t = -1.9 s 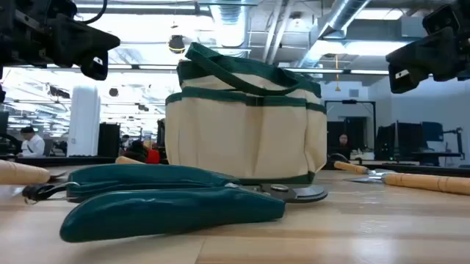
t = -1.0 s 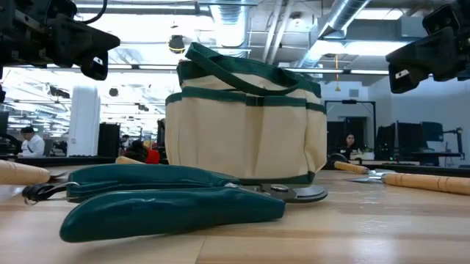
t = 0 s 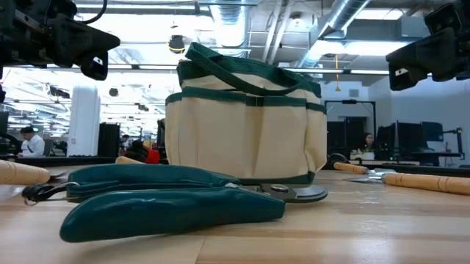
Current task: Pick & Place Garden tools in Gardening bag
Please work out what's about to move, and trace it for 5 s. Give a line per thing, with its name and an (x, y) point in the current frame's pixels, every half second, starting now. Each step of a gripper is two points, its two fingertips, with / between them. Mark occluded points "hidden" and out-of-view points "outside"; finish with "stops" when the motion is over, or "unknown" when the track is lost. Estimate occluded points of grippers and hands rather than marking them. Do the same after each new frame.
robot's left gripper: (119, 42)/(119, 42) (119, 42)/(119, 42) (119, 40)/(119, 40) (119, 39)/(119, 39) (119, 38)/(119, 38) (119, 36)/(119, 36) (119, 38)/(119, 37) (128, 20)/(128, 20) outside outside outside
robot's right gripper: (386, 57)/(386, 57) (385, 55)/(385, 55) (385, 52)/(385, 52) (381, 53)/(381, 53) (381, 53)/(381, 53) (381, 53)/(381, 53) (381, 53)/(381, 53) (376, 56)/(376, 56) stops

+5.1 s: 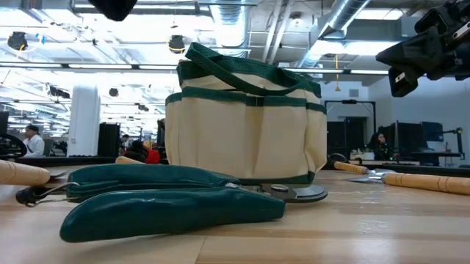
green-handled pruning shears: (184, 200) (184, 200) (184, 200) (184, 200) (173, 199) (169, 203) (169, 204) (170, 202) stops
robot's left gripper: outside (147, 6)/outside (146, 125)/(125, 88) (163, 123)/(146, 76) (173, 181)/(158, 140) (156, 180)/(153, 172) (151, 162)/(151, 162) outside (171, 65)/(171, 65) (146, 109)/(145, 106) (173, 139)/(178, 111)

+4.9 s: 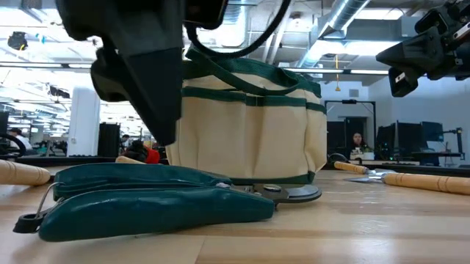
green-handled pruning shears: (171, 200) (171, 200) (171, 202) (147, 193) hidden hidden hidden (251, 39) (245, 73) hidden hidden
beige and green canvas gardening bag: (245, 120) (245, 120) (245, 120) (245, 120) (245, 120) (245, 120) (245, 120) (245, 120) (243, 121) (236, 122) (236, 122)
robot's left gripper: (173, 138)/(177, 113) (159, 199)/(163, 191) (166, 197)/(169, 193) (150, 189)/(149, 188) outside outside outside (231, 54)/(232, 52) (218, 83)/(219, 81) (221, 105)/(223, 102) (222, 87)/(227, 79)

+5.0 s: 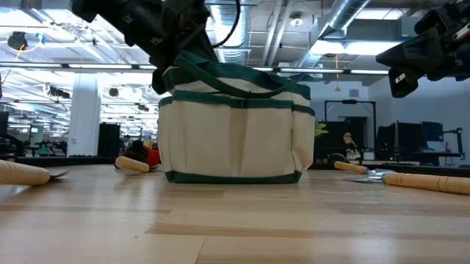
robot's left gripper: (222, 87)/(227, 79) outside outside (149, 31)/(149, 31) (124, 20)/(124, 20) (128, 13)/(128, 13) stops
robot's right gripper: (376, 57)/(376, 57) (376, 54)/(376, 54) (376, 51)/(376, 51) (367, 62)/(367, 62) (362, 80)/(362, 80) (357, 74)/(357, 74) (351, 66)/(351, 66) stops

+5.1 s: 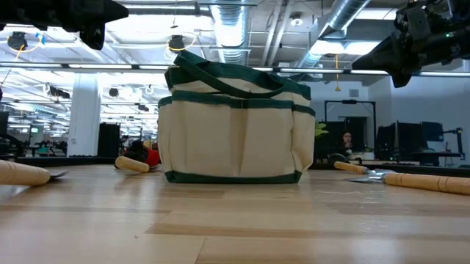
robot's right gripper: (351, 65)/(351, 65) (351, 65)/(351, 65) (351, 65)/(351, 65) (351, 65)/(351, 65) (351, 65)/(351, 65) (350, 53)/(350, 53) (370, 91)/(370, 91) (397, 140)/(402, 141) (390, 165)/(401, 167) (382, 169)/(390, 171) (383, 175)/(388, 177)

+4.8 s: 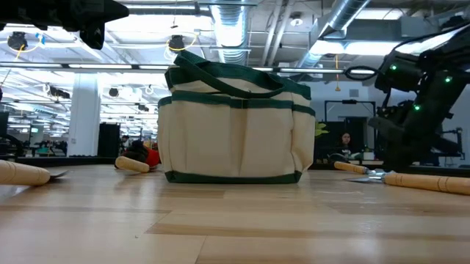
wooden-handled trowel: (366, 169) (360, 158) (354, 146) (348, 134) (370, 120) (350, 107) (314, 87) (304, 89) (273, 77) (244, 65) (233, 55)
robot's left gripper: (128, 12)/(128, 12) (128, 12)/(128, 12) (128, 12)/(128, 12) (128, 12)/(128, 12) (128, 12)/(128, 12) (141, 31)/(141, 31) (184, 43)/(184, 43) (191, 43)/(191, 43) (200, 57)/(199, 54) (209, 72)/(208, 65) (210, 77)/(209, 69)
robot's right gripper: (383, 171)/(390, 173) (383, 176)/(384, 176) (389, 168)/(389, 168) (373, 123)/(373, 123) (399, 105)/(399, 105) (371, 108)/(371, 108) (343, 76)/(343, 76) (328, 75)/(328, 75) (287, 54)/(287, 54) (263, 54)/(263, 54) (260, 45)/(260, 45)

